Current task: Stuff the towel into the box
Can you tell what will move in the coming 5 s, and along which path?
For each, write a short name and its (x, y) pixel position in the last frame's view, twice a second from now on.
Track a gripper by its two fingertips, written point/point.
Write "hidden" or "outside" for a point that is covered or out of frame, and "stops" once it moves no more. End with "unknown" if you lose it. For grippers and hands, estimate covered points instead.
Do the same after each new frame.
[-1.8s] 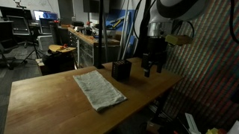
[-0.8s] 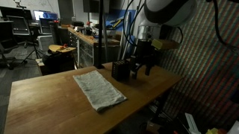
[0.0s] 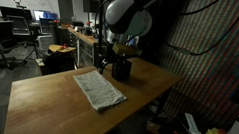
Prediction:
grey towel: (99, 90) (99, 90) (99, 90) (99, 89) (99, 89) (100, 88) (103, 85) (107, 74) (116, 68) (122, 67) (123, 70)
gripper: (115, 72)/(102, 74) (108, 77)/(95, 80) (103, 80)/(91, 83) (103, 83)/(92, 86) (99, 84)/(92, 86) (98, 81)/(96, 82) (101, 71)/(99, 71) (108, 61)/(106, 61) (119, 51)/(117, 51) (125, 55)/(123, 55) (127, 61)/(125, 62)

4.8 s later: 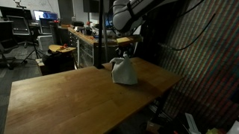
grey towel: (124, 70) (123, 70) (121, 70) (120, 69) stops
gripper: (127, 60)/(125, 60) (125, 60)/(124, 61) (122, 61)/(120, 62) (122, 63)/(121, 64) (124, 65)/(122, 65) (125, 63)/(119, 63) (127, 51)/(116, 51) (123, 54)/(116, 54) (120, 56)/(119, 56) (120, 61)/(120, 61) (117, 62)/(117, 62)

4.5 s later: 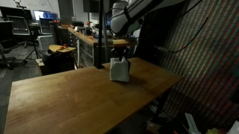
gripper: (120, 61)/(120, 61) (118, 62)/(117, 63) (118, 60)/(118, 60) (119, 62)/(119, 62) (119, 67)/(119, 67) (120, 65)/(116, 66) (123, 53)/(112, 55) (129, 57)/(117, 61) (128, 69)/(115, 71) (128, 75)/(117, 75) (122, 78)/(113, 77)

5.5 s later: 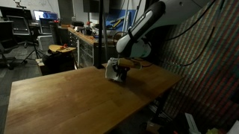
grey towel: (115, 70) (117, 69) (118, 66) (117, 63) (117, 62) (116, 64) (115, 64) (115, 62) (116, 65) stops
gripper: (118, 76)/(117, 76) (121, 76)/(120, 76) (123, 67)/(122, 67) (120, 59)/(119, 59) (120, 58)/(120, 58) (118, 62)/(117, 62) (116, 60)/(116, 60) (115, 56)/(114, 56) (116, 64)/(116, 64) (117, 65)/(116, 65) (117, 67)/(117, 67)

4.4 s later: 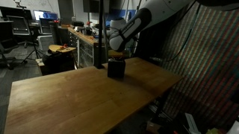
gripper: (117, 65)/(116, 65) (117, 67)/(117, 67) (120, 67)/(115, 67) (120, 56)/(110, 57) (117, 50)/(105, 51) (117, 55)/(105, 56) (118, 55)/(108, 56) (114, 55)/(110, 56) (115, 58)/(115, 58) (115, 62)/(115, 62) (115, 66)/(114, 66)

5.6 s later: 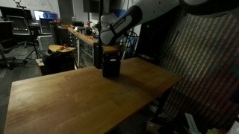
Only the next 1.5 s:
gripper: (118, 61)/(111, 63) (119, 50)/(108, 52) stops

